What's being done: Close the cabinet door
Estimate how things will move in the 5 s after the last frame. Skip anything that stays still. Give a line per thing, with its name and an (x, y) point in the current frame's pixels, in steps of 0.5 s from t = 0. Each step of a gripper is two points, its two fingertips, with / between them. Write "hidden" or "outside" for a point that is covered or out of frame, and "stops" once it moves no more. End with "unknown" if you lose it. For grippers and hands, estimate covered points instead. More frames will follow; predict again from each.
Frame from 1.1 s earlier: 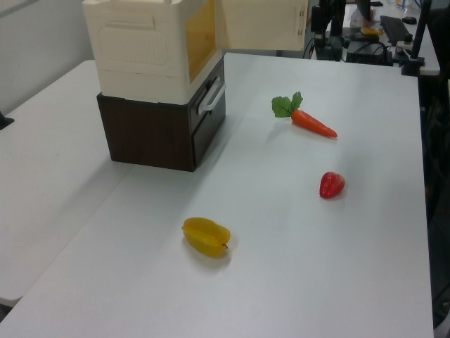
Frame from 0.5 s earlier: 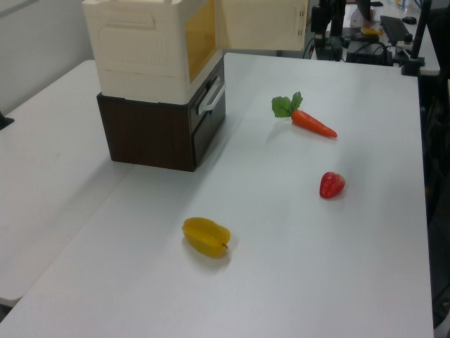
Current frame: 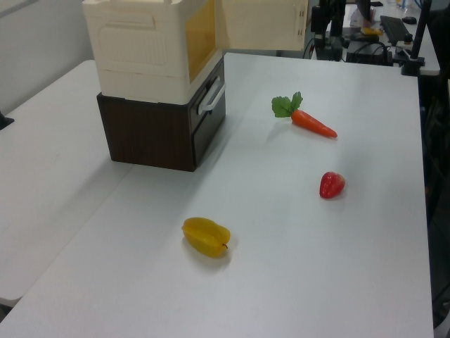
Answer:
cream cabinet door: (264, 21) (264, 21) (264, 21) (264, 21) (264, 21) (264, 21) (264, 21) (264, 21) (264, 22) (261, 26) (256, 30)
gripper: (335, 37)/(321, 48) (335, 38)/(321, 48) (334, 41)/(323, 50) (330, 51)/(330, 51) (325, 53)/(325, 53) (337, 42)/(337, 42) (329, 34)/(330, 34) (315, 28)/(315, 28) (290, 39)/(290, 39) (278, 44)/(278, 44) (265, 51)/(266, 51)

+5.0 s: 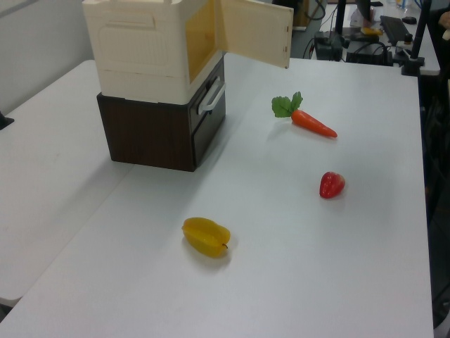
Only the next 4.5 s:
cream cabinet door: (256, 30) (250, 33) (236, 37) (220, 39) (209, 39) (204, 39) stops
gripper: (265, 51)/(266, 51) (256, 57)/(256, 57) (240, 55)/(240, 56) (222, 57)/(222, 58) (204, 50)/(204, 50) (200, 46)/(200, 46) (203, 53)/(202, 53) (247, 67)/(247, 67) (298, 55)/(297, 56) (325, 45)/(315, 52)

